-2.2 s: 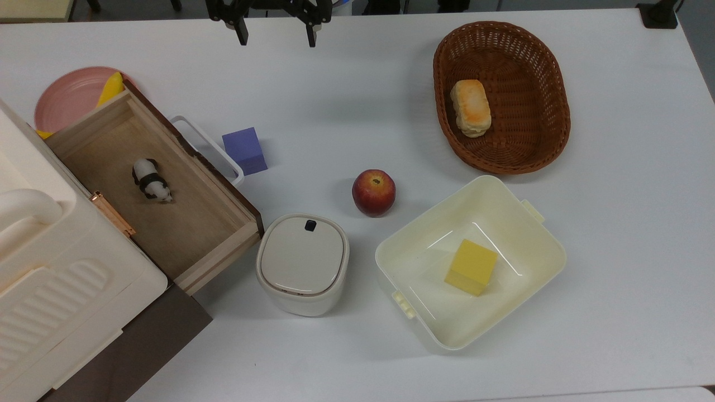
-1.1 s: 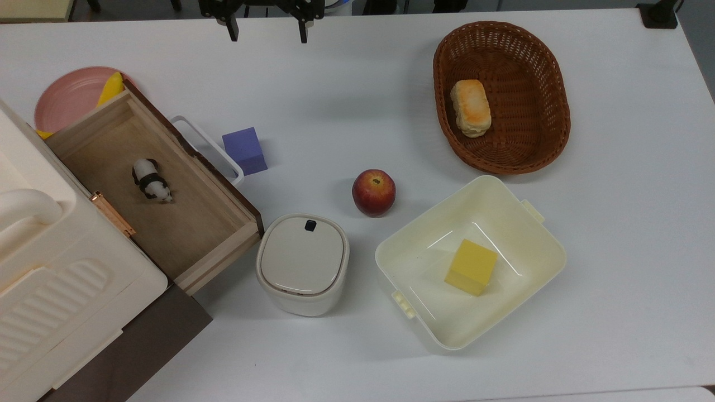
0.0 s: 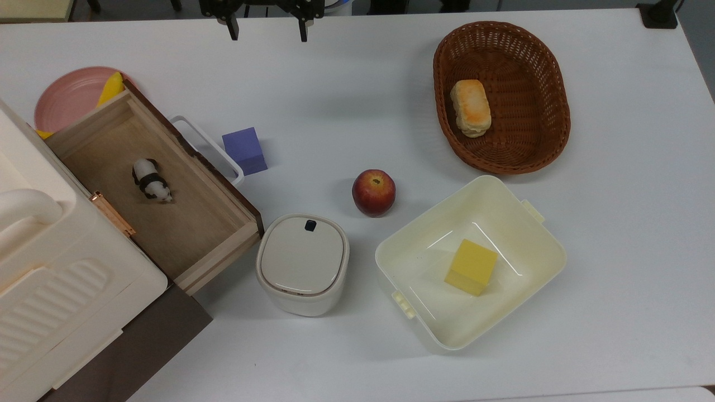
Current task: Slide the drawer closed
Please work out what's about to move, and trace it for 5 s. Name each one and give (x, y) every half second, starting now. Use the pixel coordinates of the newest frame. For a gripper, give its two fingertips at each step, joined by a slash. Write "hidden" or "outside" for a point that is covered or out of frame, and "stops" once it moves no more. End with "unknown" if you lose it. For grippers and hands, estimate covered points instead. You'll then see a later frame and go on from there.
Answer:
wooden drawer with white handle: (152, 185) (152, 185) (152, 185) (152, 185) (152, 185) (149, 188) (137, 195) (120, 206) (106, 216) (93, 225) (84, 232)
toy panda: (152, 181) (152, 181) (152, 181) (152, 181) (152, 181) (148, 183) (136, 190) (118, 200) (111, 207) hidden hidden
gripper: (239, 36)/(302, 37) (268, 47)/(293, 48) (304, 70)/(305, 70) (289, 120)/(290, 121) (249, 137)/(249, 137) (237, 151)/(238, 151) (209, 159)/(209, 159) (189, 165)/(189, 165) (178, 172)/(178, 172) (162, 174)/(162, 174) (149, 177)/(149, 177)

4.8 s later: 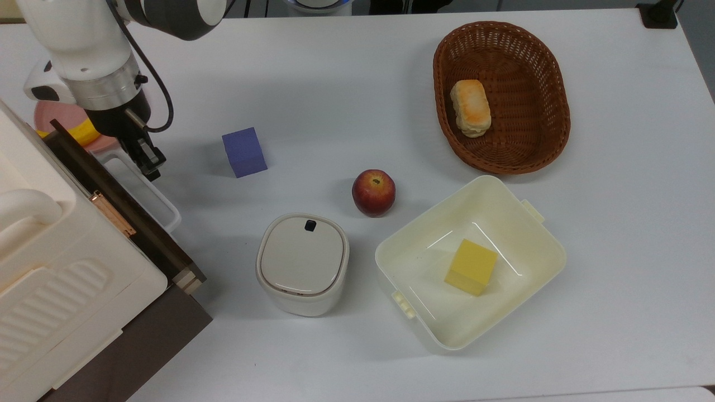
wooden drawer with white handle: (88, 229) (80, 235) (72, 240) stops
gripper: (154, 177)/(154, 177) (143, 177)/(143, 178) (132, 183)/(132, 183) (132, 184)/(133, 185) (261, 210)/(261, 210) (285, 140)/(298, 140) (221, 84)/(288, 89) (163, 39)/(232, 51) (194, 21)/(259, 30) (211, 23)/(275, 29) (226, 28)/(291, 33)

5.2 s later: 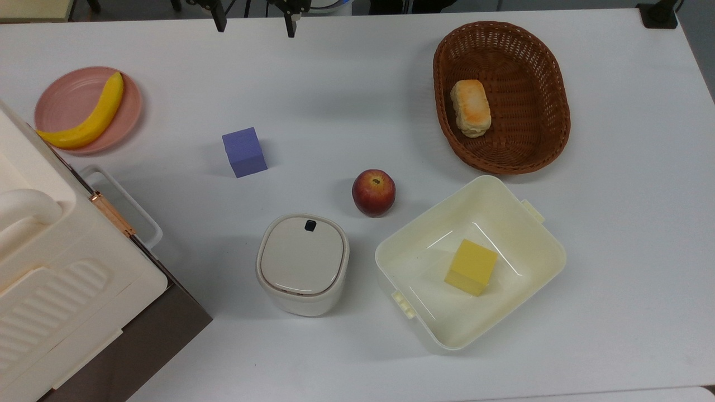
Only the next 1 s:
gripper: (226, 28)/(290, 33) (239, 38)/(302, 39) (262, 41)/(325, 42)

